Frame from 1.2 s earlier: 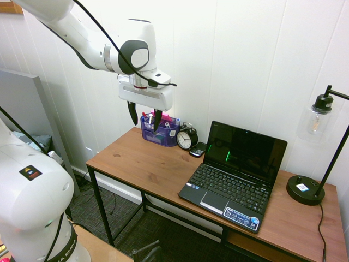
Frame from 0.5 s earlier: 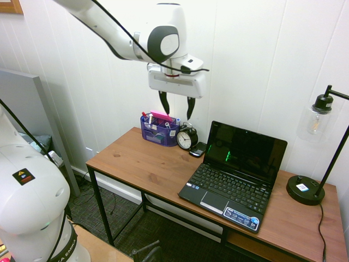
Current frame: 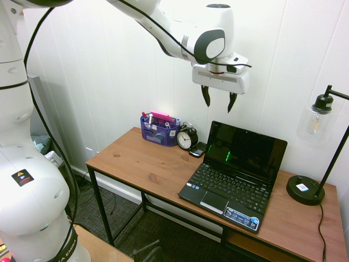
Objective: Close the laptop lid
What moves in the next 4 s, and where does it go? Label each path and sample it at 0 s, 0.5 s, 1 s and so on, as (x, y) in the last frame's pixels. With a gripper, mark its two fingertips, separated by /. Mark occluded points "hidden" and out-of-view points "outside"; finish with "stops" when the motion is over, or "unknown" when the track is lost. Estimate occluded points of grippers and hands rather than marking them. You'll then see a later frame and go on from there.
black laptop: (233, 176) (233, 176) (233, 176) (233, 176) (233, 176) (233, 178) (231, 182) (228, 190) (226, 195)
gripper: (231, 110)/(212, 105) (254, 116)/(235, 110) (258, 127)/(240, 119) (255, 132)/(241, 126) (254, 134)/(247, 131) (251, 136)/(251, 136) (247, 152)/(247, 152) (244, 172)/(244, 172) (239, 191)/(239, 191)

